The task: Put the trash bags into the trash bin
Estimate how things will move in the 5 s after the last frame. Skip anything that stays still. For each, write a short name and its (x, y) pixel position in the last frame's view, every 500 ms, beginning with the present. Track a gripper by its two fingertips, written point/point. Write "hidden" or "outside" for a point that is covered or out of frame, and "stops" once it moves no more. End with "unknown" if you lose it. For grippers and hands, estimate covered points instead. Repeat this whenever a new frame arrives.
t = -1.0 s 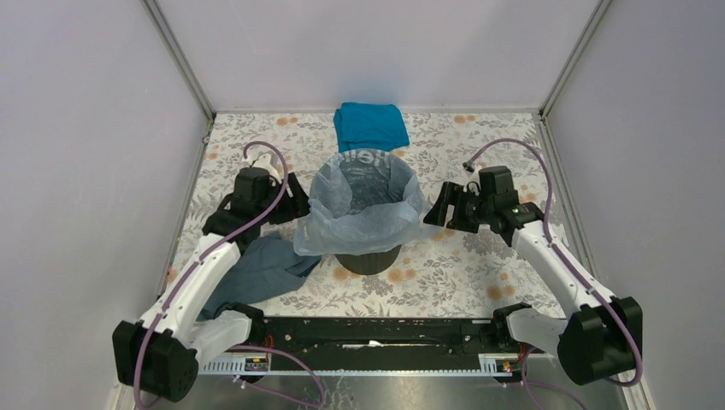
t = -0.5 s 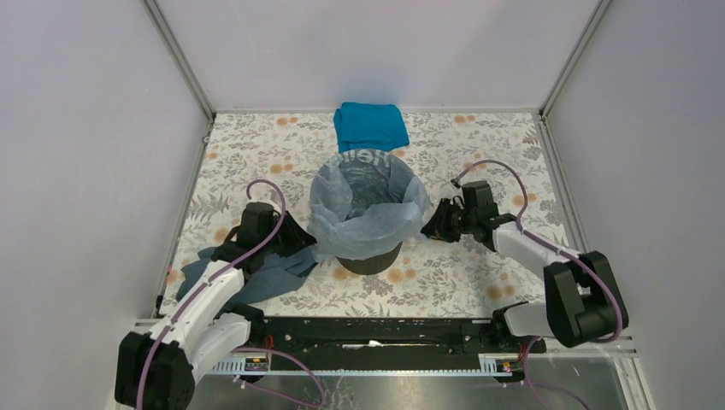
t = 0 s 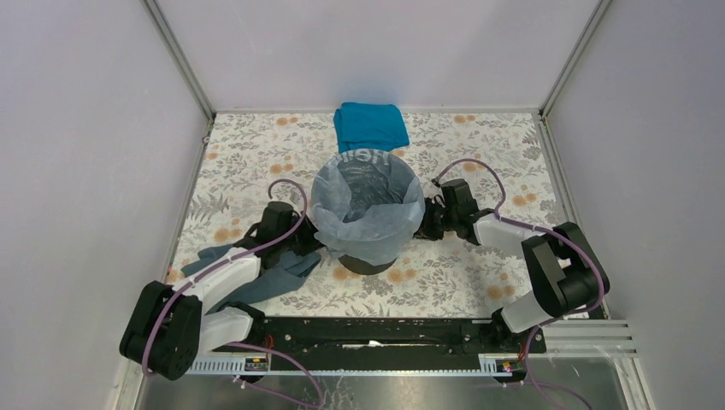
robot's left gripper: (329, 241)/(330, 241) (326, 247)/(326, 247) (323, 246)/(325, 245) (322, 243)/(325, 241) (321, 243)/(325, 241) (321, 242)/(325, 240) (320, 240)/(324, 238) (314, 239)/(323, 235) (309, 238)/(321, 233) (292, 234)/(314, 226) (268, 209)/(295, 199)
robot's right gripper: (404, 233)/(407, 234) (408, 232)/(423, 237) (415, 143)/(449, 140) (351, 214)/(363, 207) (341, 214)/(365, 204) (353, 233)/(377, 221) (351, 234)/(378, 221) (360, 199)/(393, 186) (369, 195)/(403, 180) (339, 208)/(370, 194) (348, 203)/(380, 190)

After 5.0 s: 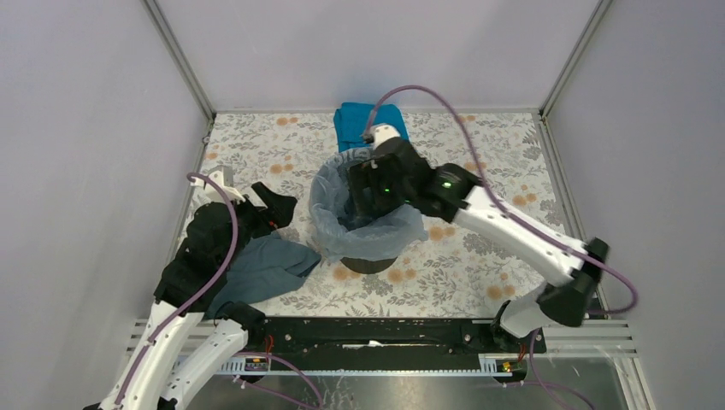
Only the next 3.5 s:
translucent blue trash bag: (367, 205) (367, 205) (367, 205) (332, 191) (278, 154) (238, 123) (236, 117) (236, 117)
black trash bin: (366, 212) (366, 212) (366, 212) (332, 198) (280, 165) (241, 135) (238, 128) (238, 128)
robot's left gripper: (267, 207)/(294, 198) (252, 190)/(283, 180) (238, 183)/(272, 172) (227, 186)/(261, 175) (208, 190)/(243, 179) (208, 192)/(245, 182) (200, 185)/(237, 176) (202, 170)/(239, 163)
robot's right gripper: (353, 201)/(386, 188) (422, 243)/(454, 228) (393, 263)/(416, 244) (356, 249)/(376, 226) (301, 203)/(324, 184) (260, 171)/(283, 158) (300, 193)/(326, 181) (401, 181)/(437, 173)

